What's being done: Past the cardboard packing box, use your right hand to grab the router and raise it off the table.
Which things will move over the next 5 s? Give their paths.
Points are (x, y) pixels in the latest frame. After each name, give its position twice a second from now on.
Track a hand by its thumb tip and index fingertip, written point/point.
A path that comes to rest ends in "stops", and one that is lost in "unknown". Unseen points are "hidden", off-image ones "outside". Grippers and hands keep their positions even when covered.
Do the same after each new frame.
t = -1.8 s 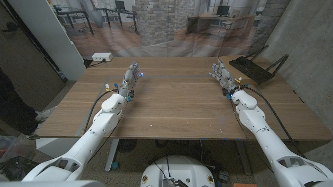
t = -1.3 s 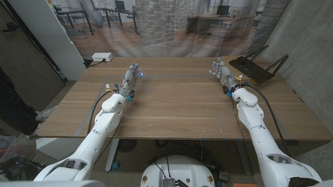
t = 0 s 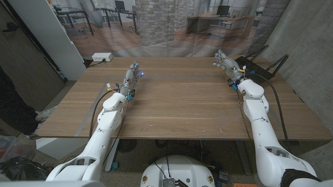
right robot hand: (220, 50)/(216, 55) (221, 49)/(218, 53) (223, 47)/(220, 51) (225, 47)/(223, 49) (227, 47)/(226, 47) (230, 48)/(228, 46) (233, 49)/(231, 47) (236, 50)/(234, 48) (240, 51)/(238, 49) (243, 52)/(243, 50) (246, 53)/(247, 51)

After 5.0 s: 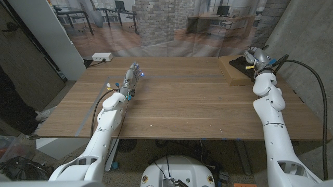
right robot hand: (246, 53)/(247, 51) (249, 54)/(252, 52) (252, 55)/(257, 53) (253, 56)/(261, 55) (256, 58)/(265, 57) (260, 61)/(268, 61) (262, 63)/(270, 64) (264, 64)/(271, 66) (266, 65)/(272, 68) (267, 65)/(272, 70) (269, 66)/(273, 71)

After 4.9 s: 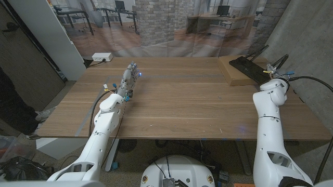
black router with antennas: (253, 68) (253, 68) (253, 68) (253, 68) (253, 68) (252, 67) (251, 67) (251, 67) (251, 67) (249, 66) (246, 66)
right robot hand: (268, 65)/(273, 71) (269, 66)/(272, 72) (269, 67)/(272, 73) (270, 67)/(272, 75) (269, 67)/(271, 76) (268, 67)/(269, 78) (267, 68)/(266, 81) (266, 70)/(262, 83) (262, 72)/(257, 85) (258, 74)/(255, 83) (254, 76)/(254, 80)

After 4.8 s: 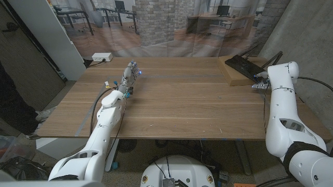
black router with antennas: (248, 66) (243, 66) (241, 65) (240, 66) (240, 66) (240, 66) (240, 65) (241, 64) (242, 63) (243, 62) (244, 60)
right robot hand: (255, 75)/(254, 81) (252, 76)/(253, 80) (252, 74)/(254, 79) (253, 73)/(254, 78) (254, 72)/(254, 77) (254, 71)/(255, 76) (255, 69)/(255, 74) (257, 67)/(256, 73) (259, 65)/(258, 71) (261, 63)/(259, 69) (262, 61)/(260, 67)

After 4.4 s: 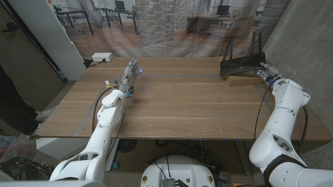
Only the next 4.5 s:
black router with antennas: (243, 62) (244, 60) (244, 58) (245, 56) (246, 53) (247, 51) (247, 49) (247, 48) stops
left robot hand: (132, 61)/(136, 62) (131, 61)/(135, 62) (131, 61)/(135, 62) (131, 61)/(135, 62) (129, 61)/(134, 62) (128, 61)/(132, 62) (126, 60)/(131, 61) (125, 60)/(130, 61) (123, 60)/(128, 61) (121, 61)/(126, 62)
right robot hand: (261, 64)/(259, 70) (262, 61)/(259, 67) (263, 59)/(260, 65) (264, 56)/(261, 62) (265, 53)/(262, 60) (266, 51)/(262, 58) (267, 49)/(263, 56) (267, 47)/(263, 54) (267, 45)/(262, 52) (267, 43)/(261, 50)

